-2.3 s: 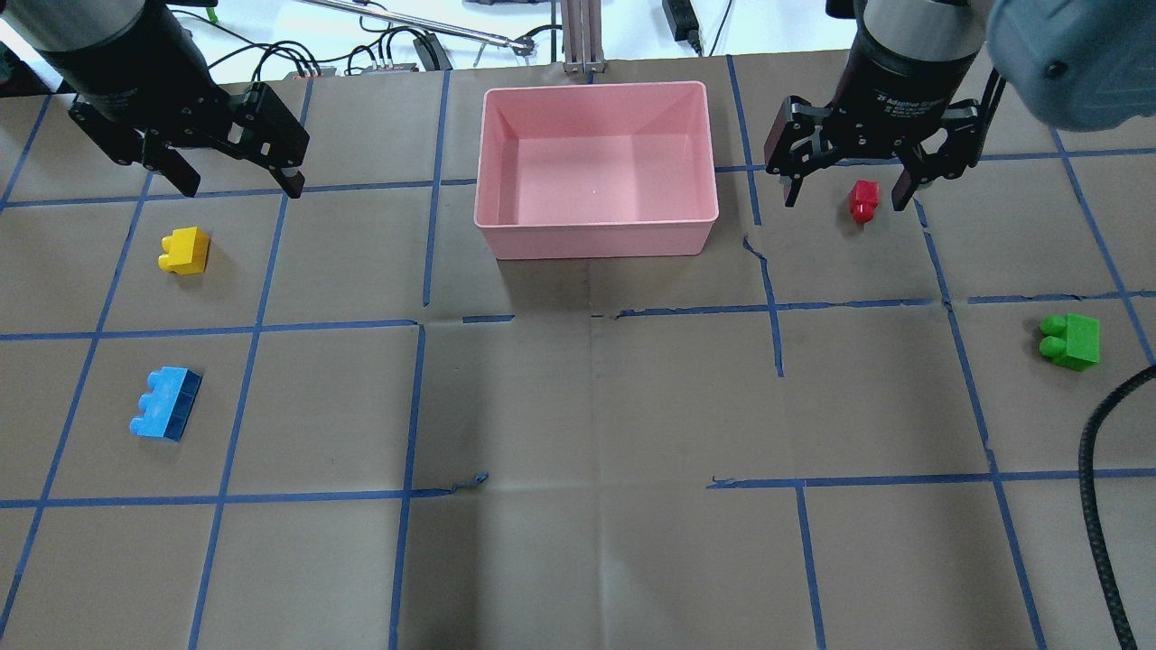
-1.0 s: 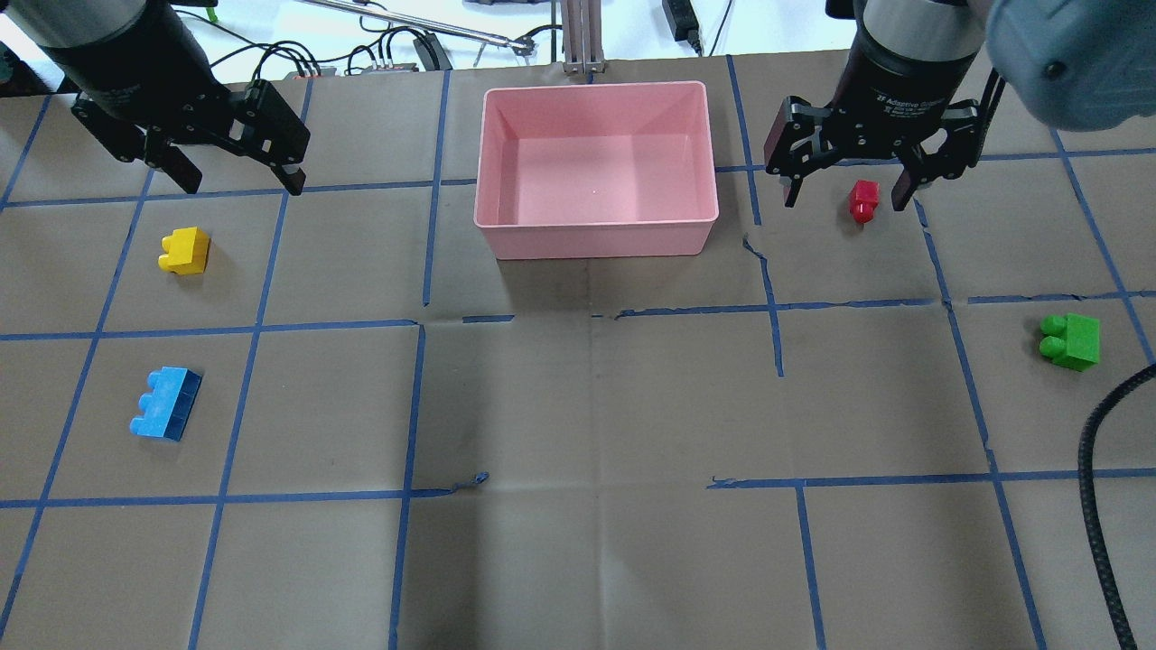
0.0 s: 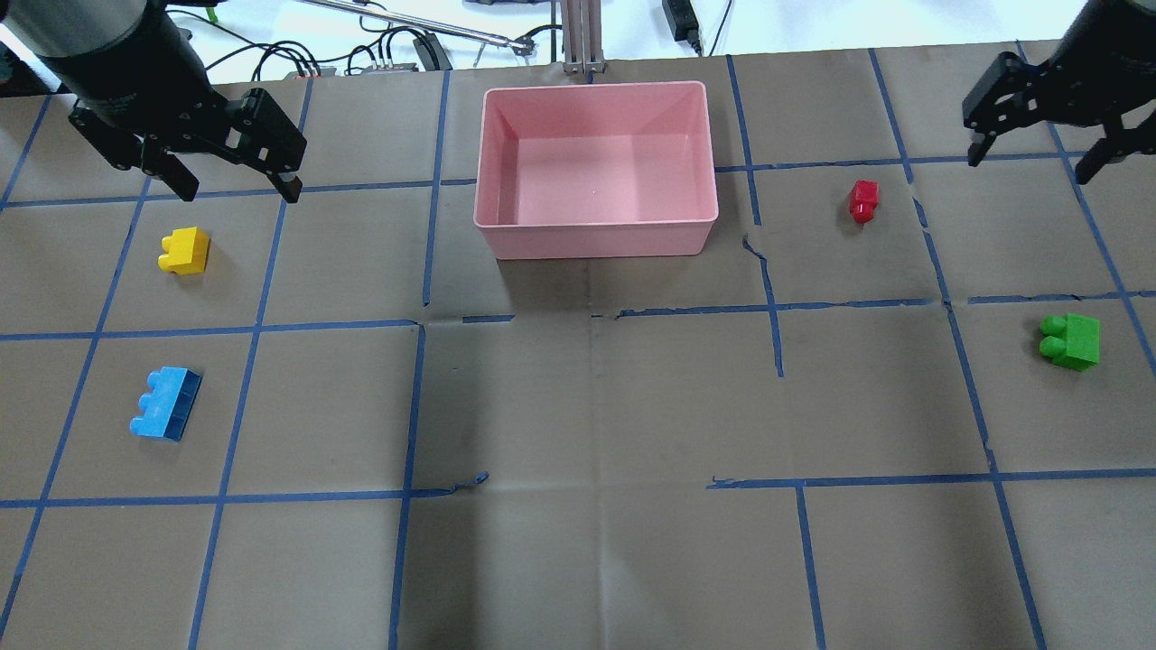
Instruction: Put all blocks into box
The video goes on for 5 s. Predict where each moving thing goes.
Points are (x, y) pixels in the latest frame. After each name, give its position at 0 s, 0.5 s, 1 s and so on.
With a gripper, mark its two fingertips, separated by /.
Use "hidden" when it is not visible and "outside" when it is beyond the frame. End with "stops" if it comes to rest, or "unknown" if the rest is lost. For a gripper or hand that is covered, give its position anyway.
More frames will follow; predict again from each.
blue block: (166, 403) (166, 403) (166, 403) (166, 403) (166, 403) (166, 403) (166, 403) (164, 404) (166, 378) (171, 342) (244, 243)
green block: (1069, 339) (1069, 339) (1069, 339) (1069, 339) (1069, 339) (1069, 339) (1075, 339) (1105, 287) (1036, 211) (923, 133) (769, 143)
robot's left gripper: (198, 195)/(292, 195) (121, 233)/(209, 226) (71, 280)/(140, 285) (86, 317)/(143, 333) (117, 355)/(171, 369) (140, 389)/(191, 400) (141, 394)/(192, 406) (140, 402)/(190, 413) (162, 402)/(177, 406) (174, 349)/(183, 351) (241, 254)/(251, 255)
robot's right gripper: (981, 162)/(1080, 179) (1105, 166)/outside (1091, 224)/outside (1065, 290)/(1146, 313) (1045, 322)/(1120, 346) (1038, 332)/(1104, 352) (1045, 338)/(1094, 352) (1074, 292)/(1127, 306) (1045, 188)/(1100, 197) (895, 135)/(948, 141) (739, 146)/(786, 154)

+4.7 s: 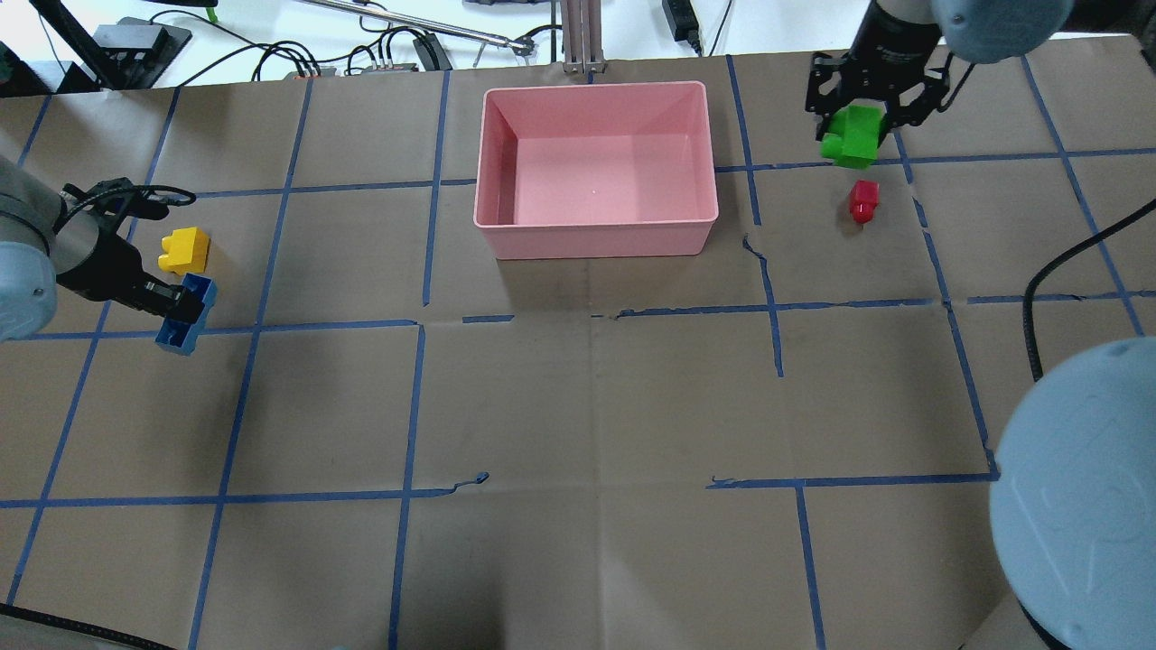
blue block: (186, 314) (299, 213) (443, 157) (514, 164) (525, 189) stops
green block: (853, 134) (776, 141) (820, 131) (835, 128) (817, 129) (723, 142) (640, 167) (661, 209) stops
yellow block: (184, 249) (184, 249) (184, 249) (184, 249) (184, 249) (184, 249) (184, 249) (184, 249) (182, 251) (182, 247) (267, 188)
robot's left gripper: (189, 320)/(198, 322) (289, 215)/(299, 215) (439, 157)/(449, 154) (492, 162)/(515, 154) (429, 155)/(488, 138) (274, 167)/(339, 158) (162, 209)/(224, 204) (141, 244)/(198, 242) (160, 258)/(201, 257) (172, 244)/(208, 244) (252, 196)/(291, 192)
robot's right gripper: (824, 137)/(874, 144) (732, 147)/(778, 153) (796, 135)/(842, 138) (806, 134)/(852, 136) (794, 130)/(841, 133) (681, 150)/(727, 156) (613, 162)/(656, 171) (603, 144)/(665, 157) (633, 125)/(697, 136) (742, 106)/(808, 116) (837, 158)/(902, 170)

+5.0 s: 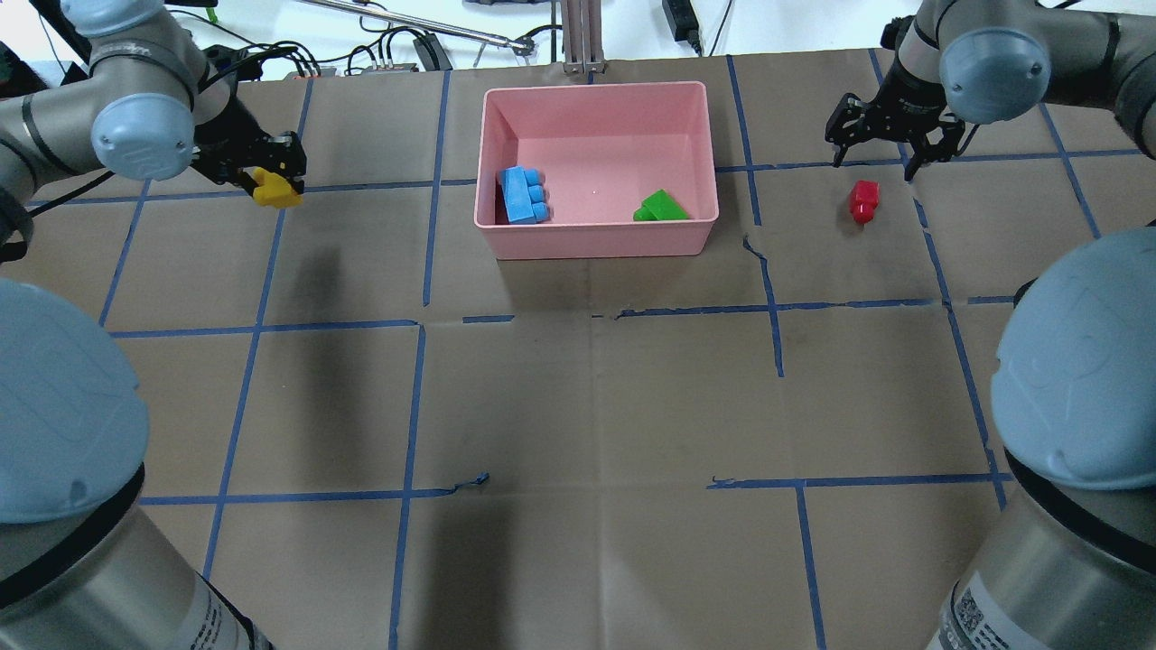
yellow block: (273, 184) (420, 144) (516, 153) (561, 188) (580, 206) stops
red block: (863, 200) (863, 200) (863, 200) (862, 199) (866, 189) (840, 129) (771, 102) (684, 136) (634, 186) (618, 202) (618, 202)
robot's left gripper: (260, 193)/(299, 189) (401, 160)/(437, 140) (500, 169)/(532, 142) (492, 168)/(544, 128) (416, 175)/(485, 149) (359, 181)/(439, 174) (313, 179)/(399, 173) (290, 201)/(378, 195) (264, 205)/(356, 201) (256, 202)/(349, 199) (255, 202)/(348, 199)
robot's right gripper: (838, 161)/(903, 173) (836, 187)/(897, 201) (832, 198)/(889, 211) (841, 206)/(875, 214) (850, 191)/(873, 197) (854, 122)/(879, 127) (734, 115)/(760, 119) (630, 155)/(662, 160) (611, 142)/(675, 153) (641, 127)/(708, 136) (724, 123)/(801, 124)

